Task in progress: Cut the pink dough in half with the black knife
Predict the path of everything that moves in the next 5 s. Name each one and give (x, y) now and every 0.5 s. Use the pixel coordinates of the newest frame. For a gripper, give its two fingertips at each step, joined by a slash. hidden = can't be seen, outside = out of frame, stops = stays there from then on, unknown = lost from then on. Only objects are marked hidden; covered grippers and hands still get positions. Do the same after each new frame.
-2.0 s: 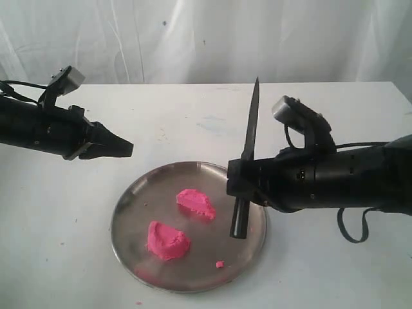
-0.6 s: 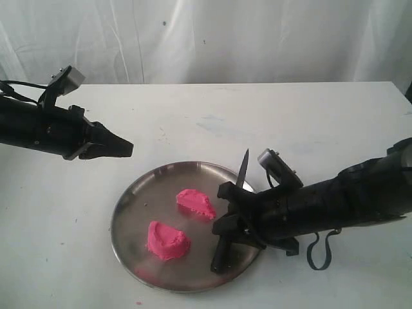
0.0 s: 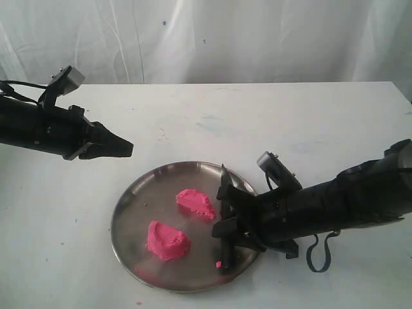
black knife: (227, 220) (234, 227) (233, 228) (214, 218) stops
robot's right gripper: (211, 232)/(219, 239) (217, 242)/(225, 249) (210, 238)/(226, 251) (215, 228)/(231, 239) (237, 202)/(254, 206) (277, 149)/(277, 149) (317, 161)/(317, 161) (369, 176)/(369, 176) (364, 186)/(364, 186) (396, 173)/(396, 173) outside

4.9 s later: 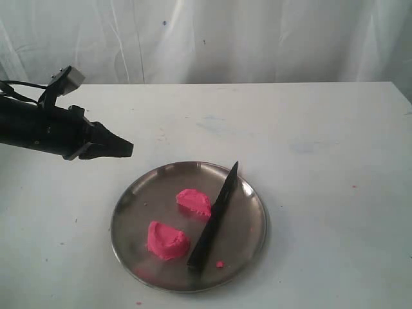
robot's left gripper: (131, 152)/(133, 152) (131, 152)/(133, 152) (131, 152)/(133, 152) (131, 152)/(133, 152) (131, 152)/(133, 152) (131, 152)/(133, 152) (131, 152)/(133, 152) (131, 152)/(133, 152) (60, 1)/(62, 2) outside/(1, 109) outside/(1, 139)

